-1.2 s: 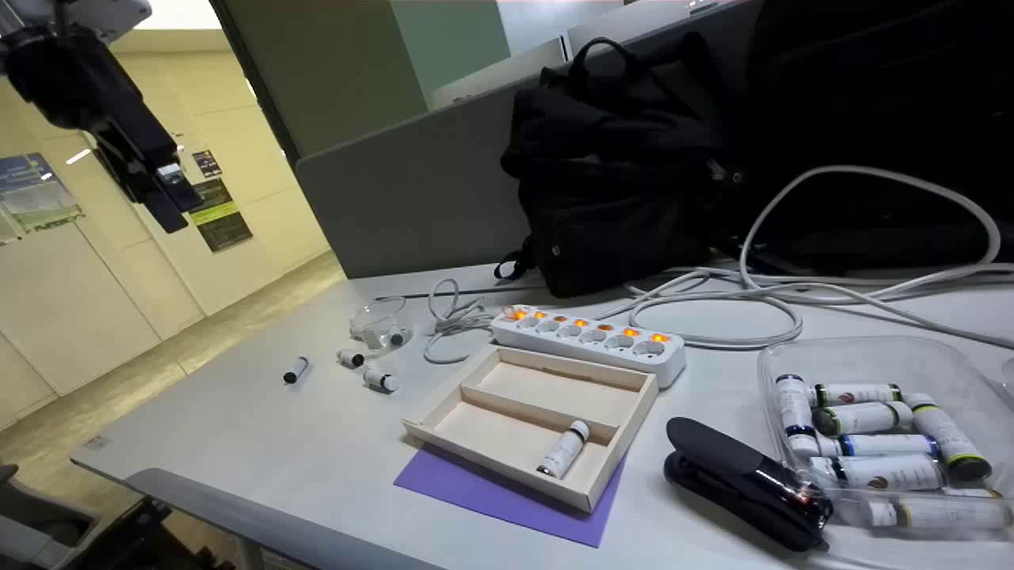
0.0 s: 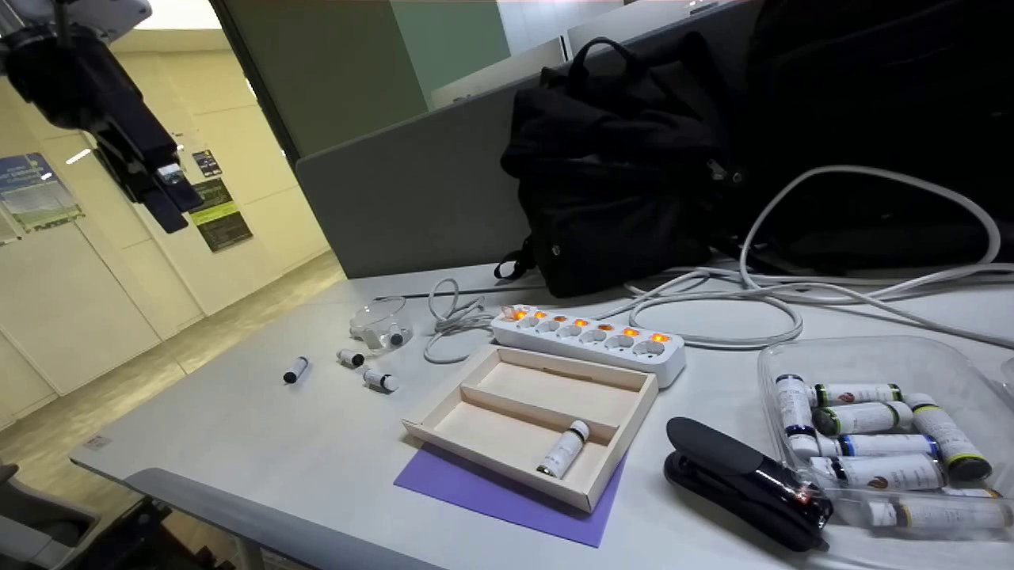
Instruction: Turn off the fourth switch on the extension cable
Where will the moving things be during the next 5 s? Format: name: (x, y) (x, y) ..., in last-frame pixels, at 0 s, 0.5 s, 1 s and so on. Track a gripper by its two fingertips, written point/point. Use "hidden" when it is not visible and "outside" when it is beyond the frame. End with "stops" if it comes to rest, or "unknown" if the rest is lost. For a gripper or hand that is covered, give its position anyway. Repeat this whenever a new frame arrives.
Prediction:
black robot gripper: (176, 228)/(195, 206) (214, 220)/(238, 197) (268, 212)/(298, 189) (401, 213)/(438, 193) (449, 210)/(484, 192) (516, 208)/(539, 197) (557, 240)/(572, 233) (565, 264)/(578, 258) (573, 279)/(582, 274) (577, 300)/(583, 298) (578, 315)/(582, 313)

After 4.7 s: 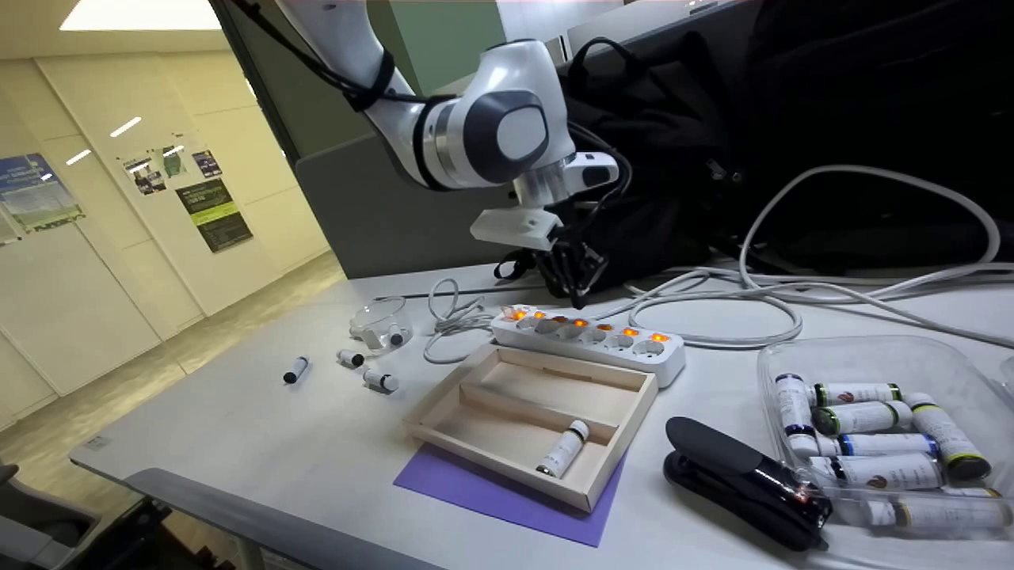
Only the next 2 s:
black robot gripper: (577, 307)/(581, 306) (578, 319)/(583, 317) (578, 322)/(583, 321) (576, 312)/(581, 310) (566, 252)/(570, 250)

